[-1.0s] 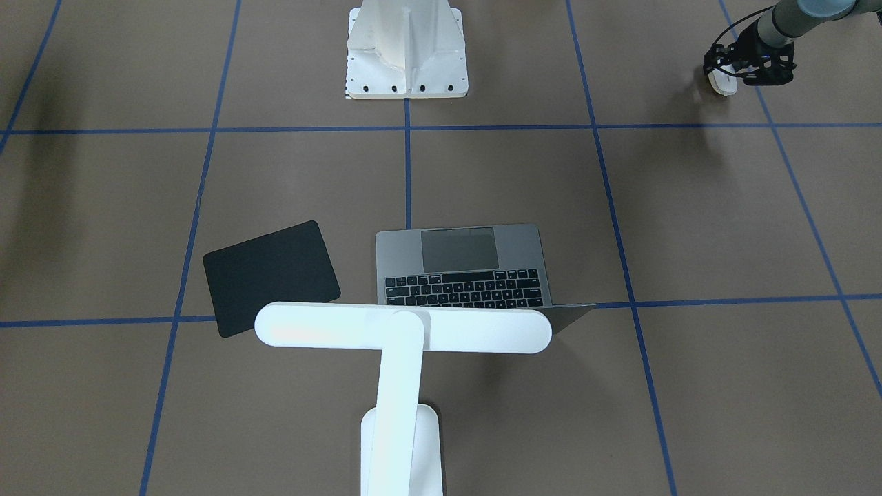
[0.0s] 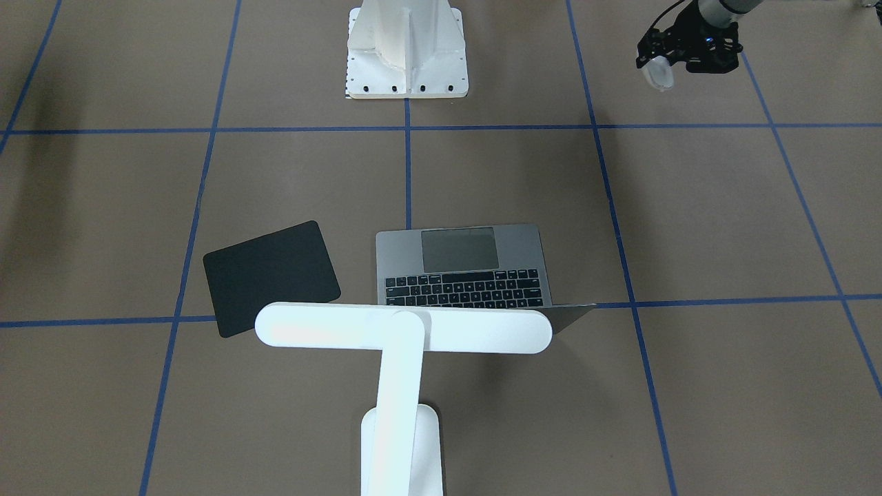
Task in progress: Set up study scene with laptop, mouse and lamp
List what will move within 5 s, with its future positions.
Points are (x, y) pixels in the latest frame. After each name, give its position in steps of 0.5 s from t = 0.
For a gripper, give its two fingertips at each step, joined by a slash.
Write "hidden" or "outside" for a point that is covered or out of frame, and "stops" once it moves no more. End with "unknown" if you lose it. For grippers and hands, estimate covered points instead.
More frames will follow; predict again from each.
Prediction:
white computer mouse: (659, 73) (575, 106) (468, 146) (360, 187) (340, 215) (321, 243) (307, 263) stops
robot's left gripper: (663, 66)/(638, 65) (585, 97)/(558, 97) (480, 127)/(449, 130) (377, 177)/(344, 182) (328, 218)/(295, 227) (319, 243)/(287, 254) (314, 240)/(278, 251) (305, 221)/(253, 233) (364, 186)/(310, 192) (541, 166)/(487, 161) (715, 167)/(655, 157)

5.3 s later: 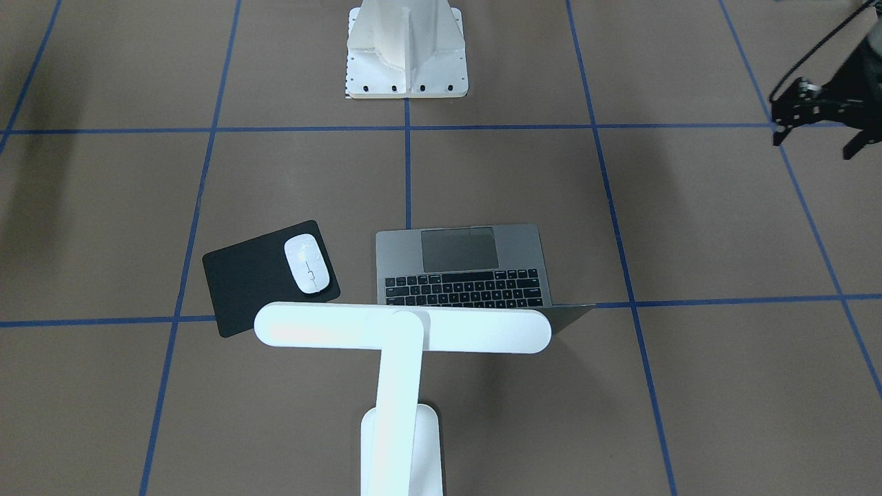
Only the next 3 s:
robot's left gripper: (837, 157)/(773, 144) outside/(879, 121) outside outside/(881, 121) stops

